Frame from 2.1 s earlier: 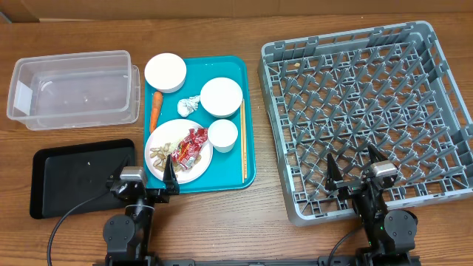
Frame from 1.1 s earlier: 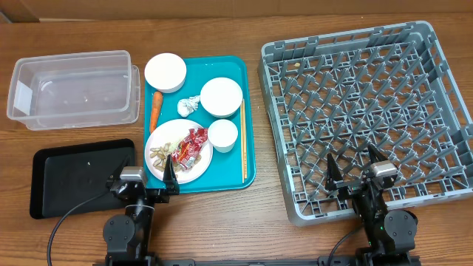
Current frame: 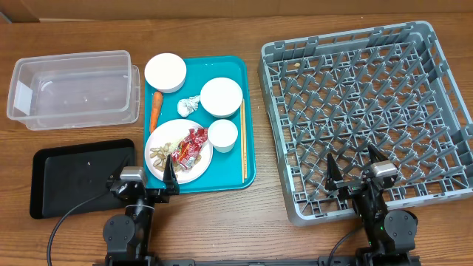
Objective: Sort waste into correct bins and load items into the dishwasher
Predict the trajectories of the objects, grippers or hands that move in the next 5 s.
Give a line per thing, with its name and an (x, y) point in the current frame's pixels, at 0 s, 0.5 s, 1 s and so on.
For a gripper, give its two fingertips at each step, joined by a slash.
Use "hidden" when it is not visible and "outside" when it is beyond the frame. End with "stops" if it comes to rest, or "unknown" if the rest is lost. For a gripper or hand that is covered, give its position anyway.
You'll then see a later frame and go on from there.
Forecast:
red snack wrapper: (189, 149) (189, 149) (189, 149) (189, 149) (189, 149) (152, 114) (115, 79) (108, 95) (103, 95) stops
crumpled white napkin: (188, 106) (188, 106) (188, 106) (188, 106) (188, 106) (188, 106) (188, 106) (188, 106) (188, 106) (188, 108) (120, 87)
robot's left gripper: (130, 156)/(169, 156) (128, 162)/(167, 160) (123, 149)/(164, 145) (137, 138)/(174, 133) (164, 151)/(188, 147) (175, 144)/(175, 144) (99, 85)/(109, 80) (131, 86)/(151, 79) (171, 106)/(189, 104) (181, 109)/(182, 109) (117, 76)/(118, 75)
robot's right gripper: (330, 154)/(369, 146) (334, 155)/(371, 150) (337, 145)/(376, 145) (330, 146)/(368, 149) stops

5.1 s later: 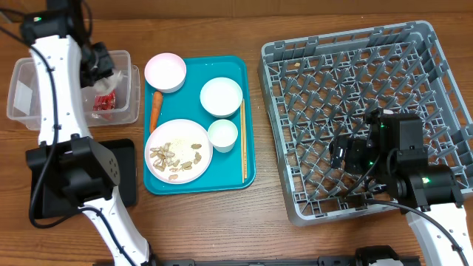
crumpled white napkin: (106, 83) (106, 106) stops
white cup: (222, 135) (222, 135) (222, 135) (222, 135) (224, 139) (226, 143) (228, 147) (256, 112) (278, 105) (286, 108) (287, 107)
robot's left gripper: (98, 82)/(108, 77) (105, 89)/(122, 83) (107, 123)/(128, 114) (180, 107)/(197, 104) (204, 131)/(217, 130) (204, 137)/(221, 137) (214, 147)/(215, 147) (243, 101)/(244, 101) (264, 104)/(264, 104) (274, 111)/(274, 110) (271, 114)/(274, 112)
robot's right gripper: (331, 147)/(369, 151) (331, 147)/(369, 151) (331, 148)/(369, 151) (330, 148)/(368, 152) (329, 148)/(367, 152) (329, 149)/(367, 153) (330, 148)/(367, 152) (292, 127)/(314, 114) (286, 134)/(291, 107) (286, 125)/(293, 103) (287, 122)/(293, 103)

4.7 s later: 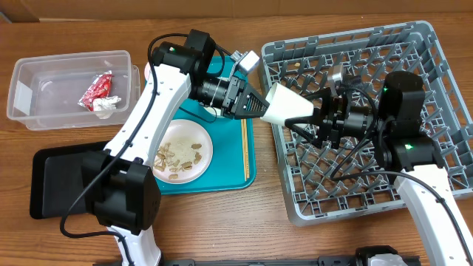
white cup: (287, 106) (287, 107) (378, 115) (418, 155) (416, 158) stops
white bowl: (221, 97) (221, 97) (221, 97) (221, 97) (221, 97) (221, 97) (221, 97) (278, 85) (373, 66) (446, 65) (422, 80)
robot's left gripper: (274, 111)/(275, 110) (248, 113)/(254, 111) (158, 108)/(169, 105) (156, 109)/(168, 106) (174, 88)/(192, 86) (145, 105)/(163, 101) (103, 110)/(122, 102) stops
robot's right gripper: (287, 122)/(293, 103) (289, 119)/(299, 106) (390, 126)/(412, 137) (411, 146)/(438, 167) (355, 116)/(380, 126) (259, 94)/(288, 84) (232, 99)/(250, 92) (240, 102)/(240, 102) (320, 35)/(321, 35) (453, 82)/(453, 82) (424, 92)/(424, 92)

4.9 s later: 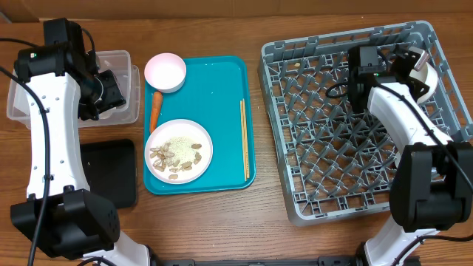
white bowl: (421, 82) (426, 73) (410, 73) (384, 74) (379, 75) stops
pale pink bowl: (166, 72) (166, 72) (166, 72) (166, 72) (166, 72) (166, 74) (167, 76) (209, 62) (312, 48) (354, 54) (341, 70)
robot's left gripper: (104, 111)/(123, 103) (104, 111)/(123, 103) (103, 111)/(123, 103) (103, 111)/(123, 103) (127, 87)/(151, 80) (170, 78)/(191, 78) (182, 83)/(184, 83) (214, 63)/(214, 63) (334, 49)/(334, 49) (378, 26)/(378, 26) (344, 57)/(344, 57)
robot's right gripper: (427, 92)/(427, 92) (430, 81)/(430, 81) (423, 82)/(423, 82) (369, 80)/(391, 80) (340, 92)/(379, 99) (344, 108)/(381, 118) (349, 111)/(385, 123) (377, 115)/(414, 132) (413, 130)/(445, 159) stops

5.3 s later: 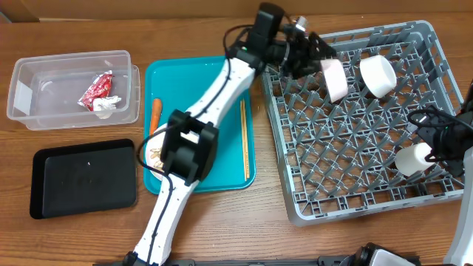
pale pink bowl: (333, 80) (321, 84) stops
pale pink plate: (180, 152) (180, 152) (180, 152) (180, 152) (180, 152) (174, 151) (159, 145) (133, 150) (110, 161) (105, 158) (98, 153)
rice and peanut scraps: (176, 157) (176, 157) (176, 157) (176, 157) (176, 157) (170, 157) (163, 156) hidden (109, 173) (100, 180) (100, 180)
robot's left gripper: (322, 66)/(334, 52) (229, 62)/(262, 52) (193, 113)/(231, 110) (206, 155)/(236, 155) (209, 165)/(215, 166) (205, 155)/(205, 155) (197, 149)/(197, 149) (166, 136)/(166, 136) (139, 151)/(139, 151) (122, 142)/(122, 142) (105, 136)/(105, 136)

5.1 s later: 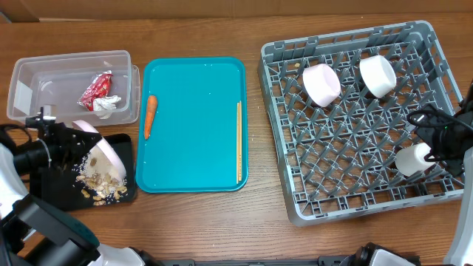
pale pink plate: (96, 152) (98, 142) (111, 134) (161, 127) (214, 126) (225, 135) (225, 135) (225, 135) (227, 127) (233, 107) (394, 30)
robot's left gripper: (101, 136)/(101, 136) (98, 129)/(98, 129) (100, 127)/(100, 127) (169, 119)/(169, 119) (242, 132)/(243, 132) (204, 120)/(224, 119) (107, 131)/(136, 116) stops
robot's right gripper: (409, 127)/(442, 157) (409, 127)/(442, 157) (409, 127)/(442, 157) (409, 127)/(442, 157) (409, 128)/(442, 157) (395, 123)/(429, 148) (261, 130)/(295, 118) (237, 139)/(266, 132) (253, 140)/(257, 139) (271, 103)/(271, 103) (425, 66)/(425, 66)

